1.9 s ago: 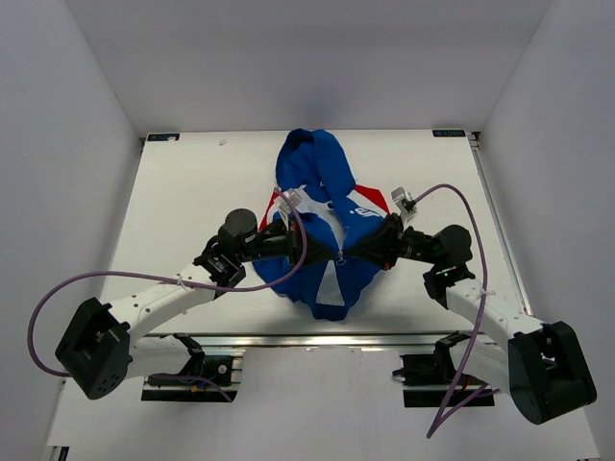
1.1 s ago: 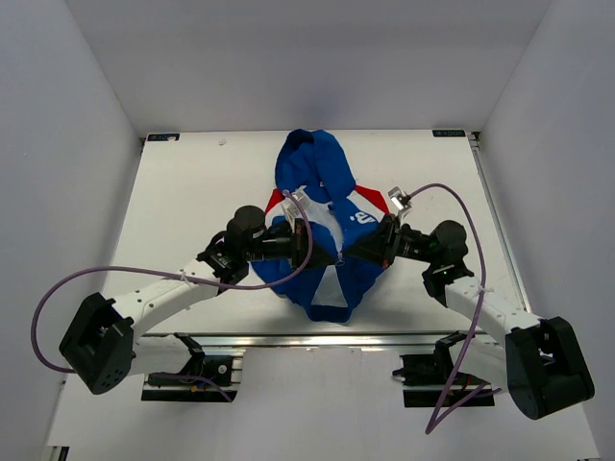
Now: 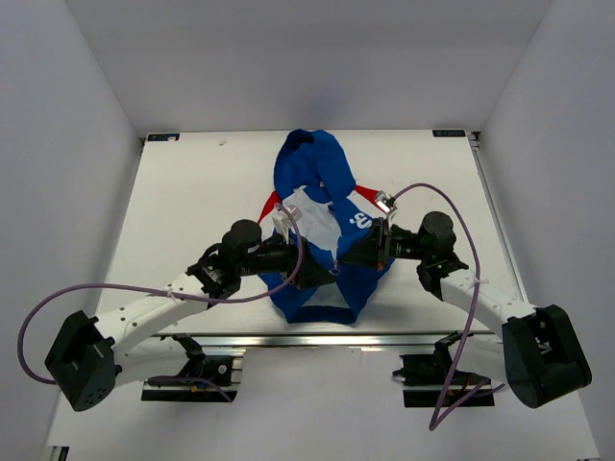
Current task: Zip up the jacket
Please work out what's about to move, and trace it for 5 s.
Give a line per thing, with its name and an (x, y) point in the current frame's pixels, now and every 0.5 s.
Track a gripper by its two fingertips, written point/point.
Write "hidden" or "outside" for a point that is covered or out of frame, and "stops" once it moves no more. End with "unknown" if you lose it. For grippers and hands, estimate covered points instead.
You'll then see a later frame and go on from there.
robot's left gripper: (319, 267)/(334, 277) (321, 264)/(333, 269) (327, 259)/(333, 263) (331, 263)/(332, 264) (331, 264)/(331, 264) (326, 260)/(326, 260) (331, 267)/(331, 267) (327, 268)/(327, 268) stops
robot's right gripper: (338, 258)/(338, 258) (338, 258)/(338, 258) (338, 259)/(338, 259) (337, 258)/(337, 258) (336, 258)/(336, 258) (330, 249)/(330, 249) (331, 255)/(339, 250) (337, 260)/(360, 247) (334, 284)/(358, 261) (319, 289)/(334, 268) (316, 287)/(328, 271)

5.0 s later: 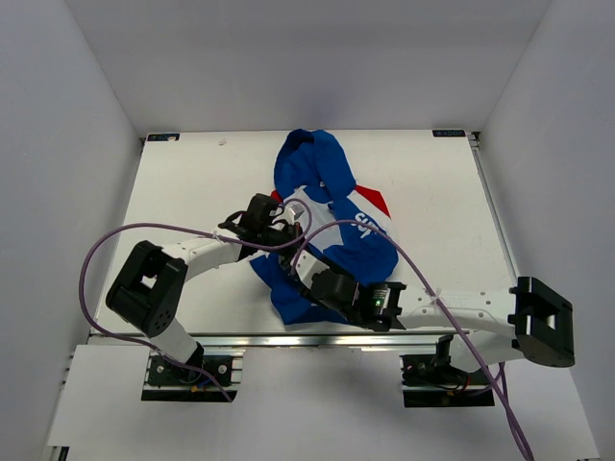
robot's right gripper: (316, 287)/(328, 271) (323, 281)/(335, 267) (321, 291)/(331, 279) (323, 280)/(329, 273) (323, 274)/(324, 274) stops

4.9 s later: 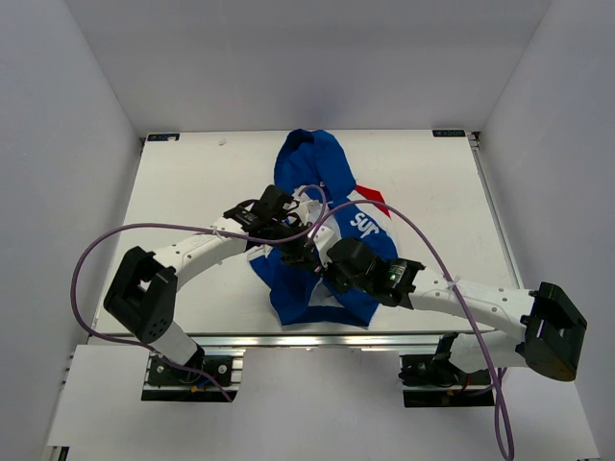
robot's left gripper: (321, 273)/(321, 273) (323, 274)/(323, 274) (323, 274)/(323, 274) (324, 269)/(324, 269) (307, 263)/(330, 269) (293, 222)/(314, 245) (316, 224)/(326, 258) (326, 231)/(333, 258) (332, 242)/(334, 251) (331, 246)/(331, 247) (332, 238)/(337, 261)
robot's right gripper: (325, 275)/(325, 275) (326, 274)/(327, 273) (327, 273)/(327, 273) (332, 263)/(332, 263) (330, 262)/(330, 262) (336, 255)/(336, 255) (337, 246)/(337, 246) (337, 245)/(337, 245) (336, 245)/(336, 245) (338, 245)/(338, 245) (338, 239)/(338, 239)

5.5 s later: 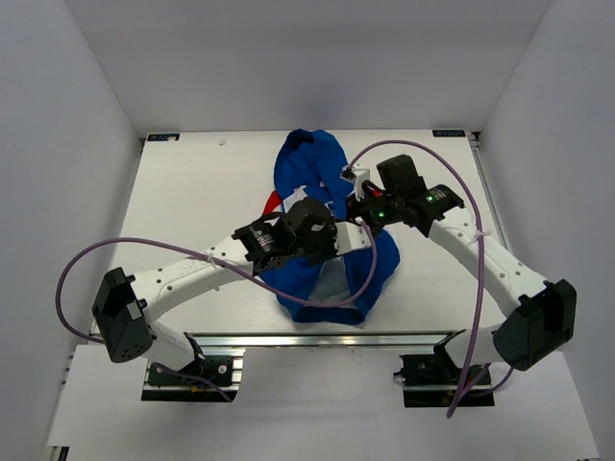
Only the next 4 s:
robot's left gripper: (333, 241)/(335, 251) (333, 244)/(333, 244) (332, 241)/(332, 241) (328, 251)/(328, 251) (326, 293)/(326, 293) (325, 296)/(325, 296) (316, 315)/(329, 335) (280, 236)/(309, 243) (198, 215)/(220, 195)
robot's right gripper: (338, 241)/(338, 241) (339, 240)/(339, 240) (341, 234)/(341, 234) (339, 217)/(339, 217) (334, 185)/(334, 185) (322, 172)/(322, 172) (327, 160)/(341, 155) (388, 158)/(414, 161) (426, 177)/(454, 190)

